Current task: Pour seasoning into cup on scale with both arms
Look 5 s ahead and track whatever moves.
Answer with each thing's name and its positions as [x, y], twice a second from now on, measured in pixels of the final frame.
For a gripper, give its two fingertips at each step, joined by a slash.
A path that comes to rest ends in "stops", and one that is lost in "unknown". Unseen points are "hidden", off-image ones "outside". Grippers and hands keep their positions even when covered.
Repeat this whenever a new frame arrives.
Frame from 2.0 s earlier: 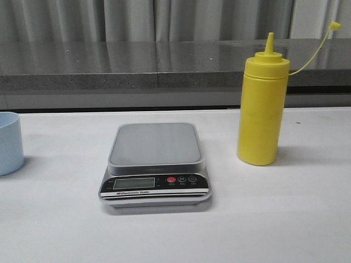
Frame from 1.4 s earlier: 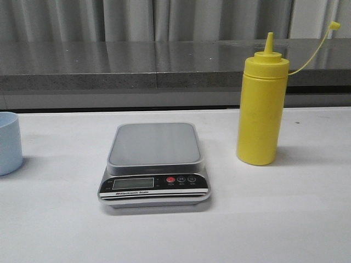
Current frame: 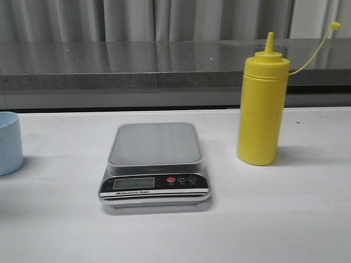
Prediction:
light blue cup: [2, 143] [2, 143] [1, 145] [1, 147] [33, 104] [121, 88] [144, 107] [154, 115] stops
robot's left gripper: outside outside outside outside [2, 88]/[5, 88] [99, 67]/[101, 67] [137, 95]/[138, 95] [137, 96]/[140, 96] [122, 90]/[150, 92] [57, 8]/[90, 5] outside

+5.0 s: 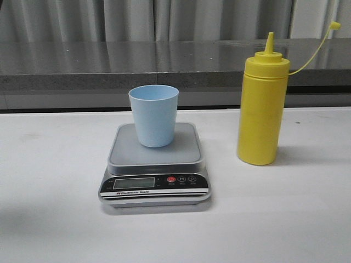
robot's right gripper: outside outside outside outside outside outside outside outside outside [299, 98]/[341, 90] [262, 114]/[297, 105]

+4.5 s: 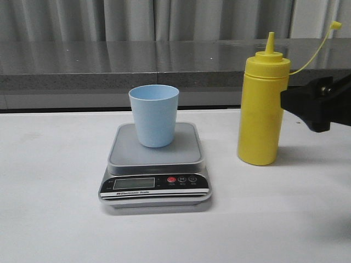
yellow squeeze bottle: [263, 107] [263, 107] [263, 107] [258, 98] [252, 88] [244, 76] [234, 68] [231, 70] [234, 64] [235, 63] [242, 55]
robot's right gripper: [299, 98]/[341, 90] [262, 114]/[297, 105] [243, 102]/[275, 93] [240, 95]/[269, 87] [242, 95]/[267, 88] [220, 81]/[238, 61] [212, 70]/[219, 41] [212, 89]/[205, 60] [220, 83]/[208, 54] [219, 81]/[208, 52] [215, 82]/[212, 52]

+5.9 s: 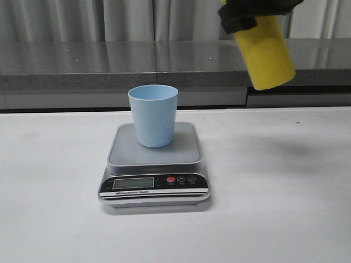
yellow squeeze bottle: [259, 35] [256, 49] [268, 68] [266, 85] [260, 101] [257, 108] [256, 108] [258, 109] [261, 110] stops
robot's right gripper: [230, 22]/[256, 7] [232, 32]/[259, 25] [249, 56]/[278, 50] [244, 59]/[273, 54] [239, 92]/[266, 86] [235, 96]/[262, 89] [232, 100]/[264, 92] [235, 104]/[269, 95] [270, 91]/[310, 82] [330, 66]/outside outside

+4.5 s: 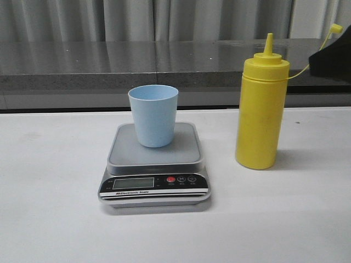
robot's right gripper: [330, 66]/outside outside outside stops

